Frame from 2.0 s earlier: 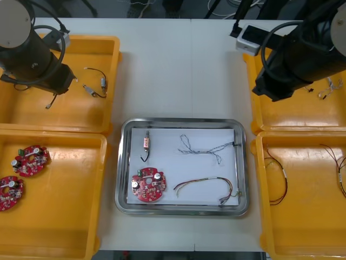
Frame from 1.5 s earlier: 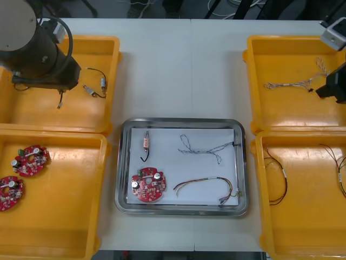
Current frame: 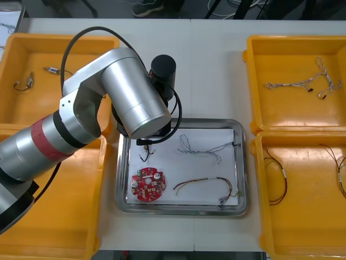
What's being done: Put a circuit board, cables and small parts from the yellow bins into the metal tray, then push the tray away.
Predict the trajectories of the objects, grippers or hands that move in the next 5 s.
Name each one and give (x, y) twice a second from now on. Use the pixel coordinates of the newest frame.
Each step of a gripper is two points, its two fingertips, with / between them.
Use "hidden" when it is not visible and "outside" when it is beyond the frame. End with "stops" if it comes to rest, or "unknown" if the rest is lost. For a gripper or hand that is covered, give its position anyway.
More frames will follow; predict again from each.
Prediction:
small silver motor with black lead: (147, 140) (153, 145) (156, 147) stops
robot's left gripper: (152, 131)/(146, 132) (160, 141)/(154, 141) (161, 141)/(156, 141) (167, 140)/(150, 140) (167, 139)/(150, 139) (155, 125)/(137, 127) (115, 105)/(95, 109) (83, 90)/(63, 94) (55, 117)/(34, 118) (29, 127)/(8, 128) (19, 140)/outside
robot's right gripper: outside (344, 153)/outside (343, 153)/outside (343, 153)/outside (344, 153)/outside (330, 159)/outside (286, 175)/(299, 159) (240, 188)/(246, 166) (212, 199)/(215, 178) (192, 210)/(194, 189) (182, 218)/(183, 198)

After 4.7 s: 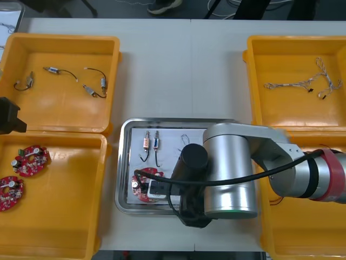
small silver motor with black lead: (156, 147) (156, 147) (156, 147) (156, 146) (156, 144) (155, 142) (154, 135) (156, 117) (158, 97) (161, 83) (162, 72)
metal tray with white liner: (182, 167) (182, 167) (182, 167) (182, 166) (182, 164) (182, 161) (181, 152) (182, 133) (184, 113) (185, 98) (185, 86)
red round circuit board: (149, 185) (149, 185) (149, 185) (149, 184) (149, 182) (149, 180) (149, 173) (151, 153) (153, 132) (155, 116) (155, 103)
small copper-tinted motor with black lead: (146, 146) (146, 146) (146, 146) (146, 145) (145, 144) (145, 142) (144, 135) (146, 118) (149, 99) (151, 84) (152, 72)
grey twisted cable: (205, 149) (205, 149) (205, 149) (205, 149) (205, 147) (204, 144) (202, 135) (202, 124) hidden hidden hidden
multicoloured wire harness: hidden hidden hidden (209, 187) (209, 184) (209, 181) (209, 171) (209, 151) (211, 131) (211, 116) (209, 104)
robot's left gripper: (24, 130)/(2, 132) (19, 147)/outside stops
robot's right gripper: (187, 213)/(189, 193) (181, 221)/(181, 201) (183, 221)/(182, 201) (179, 221)/(179, 201) (178, 213)/(178, 206) (179, 209)/(179, 202) (181, 199)/(181, 193) (183, 178)/(182, 172) (184, 156)/(183, 150) (183, 138)/(183, 133) (180, 126)/(180, 121)

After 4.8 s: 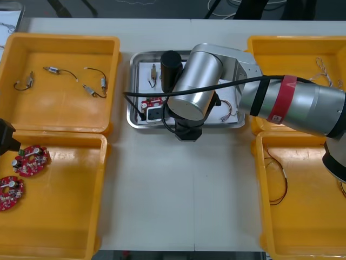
small silver motor with black lead: (162, 75) (161, 67) (159, 59) (158, 54) stops
metal tray with white liner: (186, 89) (184, 82) (180, 74) (179, 68) (180, 64) (180, 63) (180, 65) stops
red round circuit board: (156, 107) (153, 98) (151, 90) (150, 84) (151, 81) (151, 80) (151, 81) stops
small copper-tinted motor with black lead: (153, 75) (151, 67) (150, 59) (149, 54) stops
grey twisted cable: hidden (203, 68) (202, 63) hidden hidden hidden hidden (201, 56) stops
multicoloured wire harness: (211, 107) (207, 100) (204, 92) (203, 86) (204, 82) (204, 82) (203, 83) (203, 85) (203, 85) hidden (203, 85)
robot's right gripper: (184, 130)/(184, 126) (178, 121)/(178, 116) (177, 113)/(177, 109) (175, 108)/(175, 104) (176, 102)/(176, 98) (178, 98)/(178, 94) (177, 106)/(177, 91) (172, 116)/(171, 101) (180, 113)/(179, 95) (198, 124)/(201, 104) (217, 108)/(231, 94)

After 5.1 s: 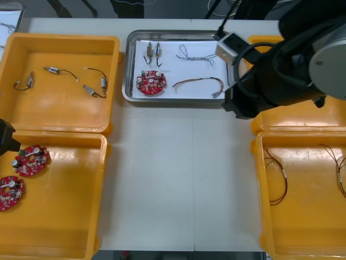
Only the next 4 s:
robot's right gripper: (227, 107)/(243, 94) (287, 100)/(307, 94) (334, 121)/outside outside outside stops

